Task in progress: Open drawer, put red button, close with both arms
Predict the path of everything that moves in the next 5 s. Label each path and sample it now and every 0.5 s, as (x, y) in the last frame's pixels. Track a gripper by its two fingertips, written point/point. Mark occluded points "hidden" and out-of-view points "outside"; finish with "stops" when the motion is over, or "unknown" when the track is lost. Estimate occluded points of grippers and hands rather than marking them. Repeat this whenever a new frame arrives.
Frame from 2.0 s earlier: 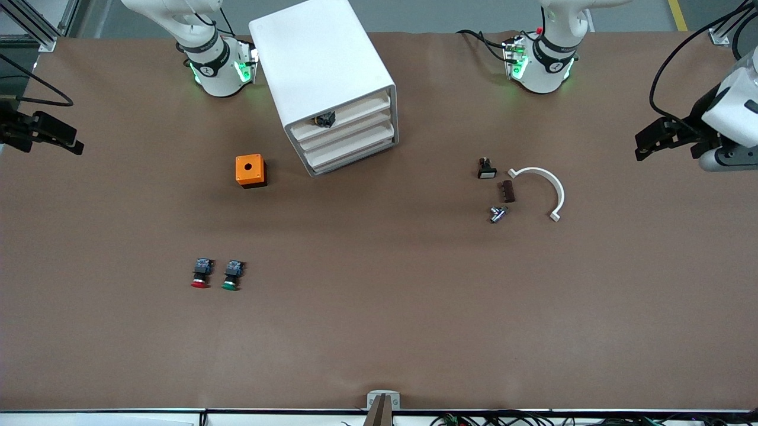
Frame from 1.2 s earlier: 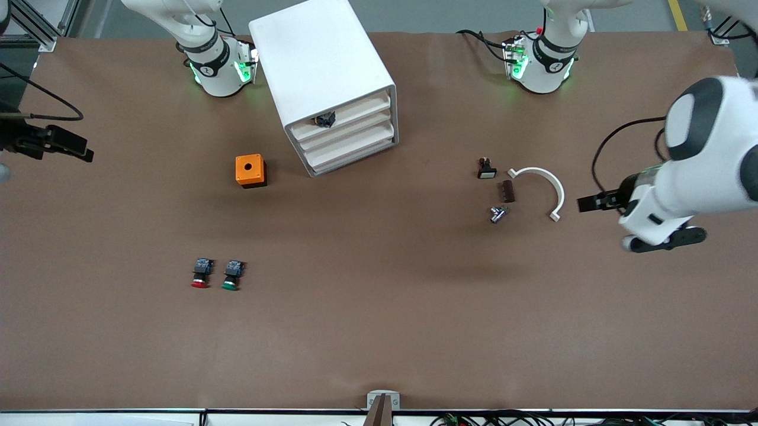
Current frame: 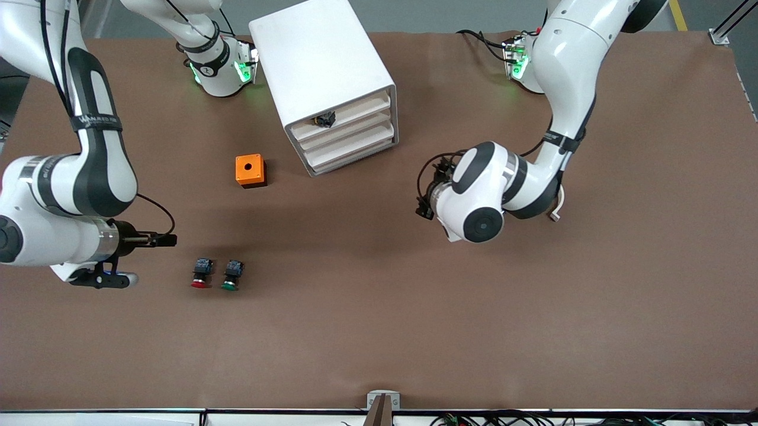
red push button: (201, 273) (201, 273) (201, 273) (201, 273) (199, 273) (187, 270) (172, 264) (209, 251) (283, 221) (336, 195) (358, 181)
white drawer: (334, 102) (334, 102) (334, 102) (334, 102) (336, 106) (344, 126) (356, 151) stops
robot's left gripper: (421, 198)/(436, 168) (386, 173)/(387, 142) (374, 154)/(369, 135) (365, 140)/(360, 126) (355, 128)/(354, 124) (374, 165)/(374, 162) (381, 187)/(379, 178) (428, 232)/(424, 205) (490, 257)/(489, 223) (527, 263)/(531, 226) (532, 270)/(546, 235)
robot's right gripper: (138, 237)/(173, 239) (163, 251)/(194, 255) (175, 258)/(204, 265) (190, 260)/(215, 268) (195, 262)/(208, 268) (188, 257)/(198, 266) (174, 255)/(180, 269) (210, 239)/(214, 255) (289, 204)/(293, 221) (346, 182)/(350, 198) (373, 164)/(377, 178)

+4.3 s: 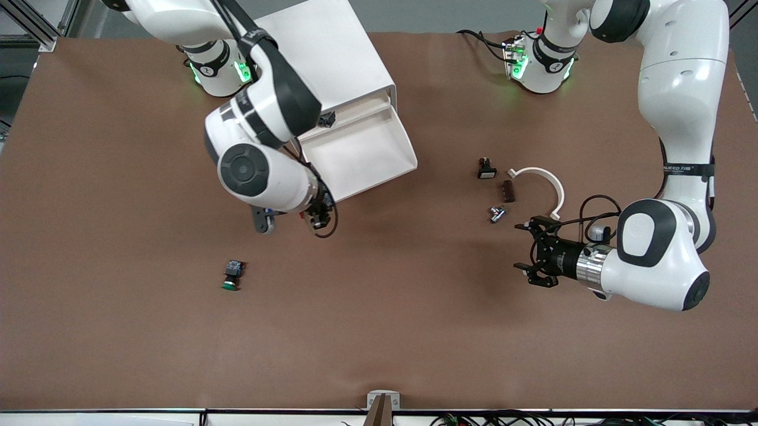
red push button: (319, 207) (353, 184) (364, 178) (364, 178) (364, 178) (364, 178) (364, 178) (363, 177) (352, 152) hidden hidden
white drawer: (356, 151) (356, 151) (356, 151) (356, 151) (356, 151) (356, 151) (356, 151) (356, 150) (345, 125) (336, 106) (334, 102)
robot's left gripper: (515, 263)/(516, 227) (538, 266)/(548, 229) (517, 272)/(537, 241) (489, 264)/(516, 241) (464, 251)/(495, 233) (420, 244)/(452, 230) (393, 227)/(427, 218) (369, 204)/(401, 197) (345, 173)/(376, 166) (333, 147)/(363, 140) (334, 147)/(363, 140)
robot's right gripper: (324, 192)/(328, 208) (366, 169)/(370, 184) (373, 163)/(377, 177) (370, 160)/(376, 181) (338, 165)/(354, 197) (254, 196)/(276, 226) (145, 205)/(172, 232) (76, 193)/(115, 205) (50, 181)/(91, 190) (34, 155)/(77, 160) (36, 151)/(80, 155)

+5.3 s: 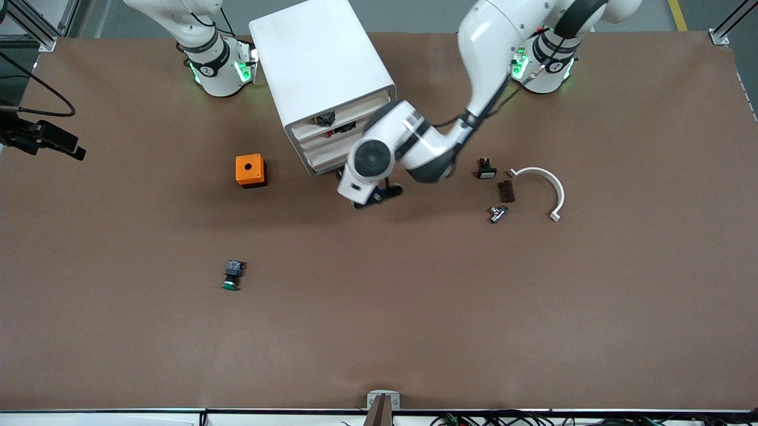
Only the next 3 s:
robot's left gripper: (349, 174)/(378, 163) (448, 238)/(481, 222) (566, 234)/(603, 212) (634, 194)/(679, 178) (638, 148)/(688, 139) (627, 131)/(676, 125) (629, 137)/(678, 132)

